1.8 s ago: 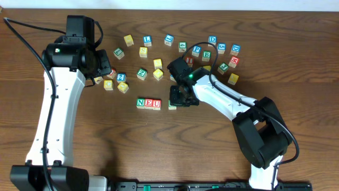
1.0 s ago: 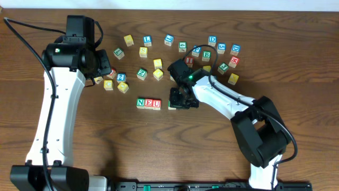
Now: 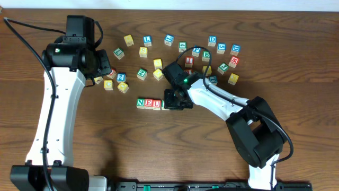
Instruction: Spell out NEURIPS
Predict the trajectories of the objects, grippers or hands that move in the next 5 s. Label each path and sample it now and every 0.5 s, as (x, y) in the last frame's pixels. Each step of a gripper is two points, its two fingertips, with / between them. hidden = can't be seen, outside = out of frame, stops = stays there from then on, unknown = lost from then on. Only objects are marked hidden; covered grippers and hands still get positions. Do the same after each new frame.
green N block: (140, 103) (140, 103) (140, 103) (140, 103) (140, 103) (140, 103) (140, 103) (140, 103) (144, 104) (149, 105) (151, 106)
red E block: (149, 104) (149, 104) (148, 104) (148, 104) (148, 104) (148, 104) (148, 104) (149, 104) (153, 105) (157, 106) (159, 106)
red U block: (157, 105) (157, 105) (156, 105) (156, 105) (156, 105) (156, 105) (156, 105) (157, 105) (161, 105) (165, 106) (167, 107)
green R block: (165, 105) (165, 105) (164, 105) (164, 105) (164, 105) (164, 105) (164, 105) (165, 105) (169, 105) (173, 106) (175, 107)
robot's left gripper: (90, 69)/(102, 67) (90, 69)/(102, 67) (90, 69)/(102, 67) (95, 78)/(106, 76) (116, 93)/(117, 92) (127, 100)/(127, 100) (132, 101)/(133, 101) (135, 100)/(135, 100) (139, 102)/(139, 102) (144, 104)/(144, 104) (145, 103)/(146, 103)
robot's right gripper: (171, 106)/(171, 106) (170, 106)/(170, 106) (169, 105)/(169, 105) (182, 105)/(183, 105) (186, 106)/(186, 106) (189, 102)/(189, 102) (192, 98)/(192, 98) stops

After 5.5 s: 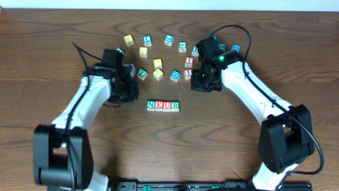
red I block: (188, 74) (188, 74) (188, 74) (188, 74) (188, 74) (188, 74) (188, 74) (190, 75) (192, 79) (191, 92) (189, 100)
robot's left gripper: (133, 96)/(134, 96) (124, 76)/(125, 76) (110, 61)/(114, 61) (102, 60)/(115, 60) (100, 53)/(117, 52) (101, 56)/(117, 56) stops
robot's right gripper: (197, 87)/(197, 87) (196, 70)/(200, 70) (192, 50)/(201, 50) (193, 49)/(205, 49) (194, 47)/(209, 47) (187, 57)/(200, 56) (185, 68)/(193, 67) (186, 71)/(192, 71) (190, 75)/(193, 75) (188, 88)/(192, 87) (186, 98)/(191, 98)

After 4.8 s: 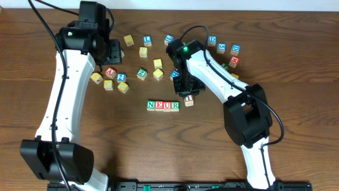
red I block: (189, 100) (189, 100) (190, 100) (190, 100) (191, 102) (191, 106) (190, 107) (189, 107) (188, 107) (187, 107) (185, 107)
robot's right gripper: (186, 97)/(190, 97) (183, 99)/(192, 98) (186, 91)/(191, 91) (188, 83)/(188, 83) (189, 95)/(189, 95) (191, 100)/(191, 100) (188, 99)/(188, 99) (201, 89)/(201, 89) (199, 106)/(199, 106) (193, 111)/(193, 111) (190, 109)/(190, 109)

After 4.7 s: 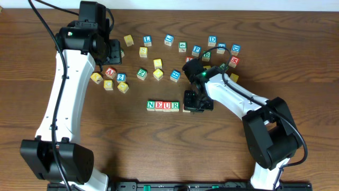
robot's left gripper: (99, 56)/(116, 56) (99, 56)/(116, 56) (99, 56)/(116, 56) (99, 56)/(116, 56) (99, 56)/(116, 56) (99, 56)/(116, 56) (93, 57)/(111, 56) (92, 60)/(110, 60) (92, 60)/(110, 59) (93, 55)/(110, 55) (93, 52)/(111, 52)
robot's right gripper: (192, 110)/(192, 110) (189, 109)/(189, 109) (188, 108)/(188, 108) (188, 107)/(188, 107) (195, 103)/(195, 103) (202, 82)/(202, 82) (211, 59)/(211, 59) (213, 60)/(213, 60) (212, 61)/(212, 61) (204, 58)/(213, 58) (204, 49)/(213, 49)

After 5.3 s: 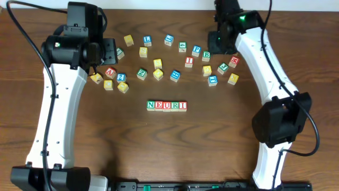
robot's left gripper: (94, 52)/(112, 52) (94, 51)/(112, 51) (94, 51)/(112, 51) (94, 51)/(112, 51) (92, 50)/(115, 49) (94, 50)/(117, 49) (94, 49)/(117, 48) stops
robot's right gripper: (214, 48)/(224, 49) (216, 47)/(228, 48) (216, 48)/(229, 49) (220, 48)/(233, 49) (217, 48)/(231, 50) (213, 49)/(227, 50) (208, 43)/(223, 45) (190, 37)/(203, 40) (192, 42)/(202, 45) (193, 43)/(202, 45) (194, 49)/(201, 51)

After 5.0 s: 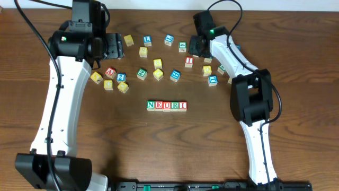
blue P block: (197, 52) (198, 52) hidden (211, 86) (199, 101) (196, 106) (195, 107) hidden hidden hidden (193, 106)
robot's right gripper: (194, 49)/(201, 51) (195, 50)/(201, 51) (211, 42)/(217, 43) (210, 80)/(216, 80) (194, 102)/(200, 102) (191, 107)/(200, 107) (191, 98)/(200, 98) (203, 112)/(203, 112) (201, 115)/(201, 115) (199, 113)/(199, 113) (201, 109)/(201, 109)

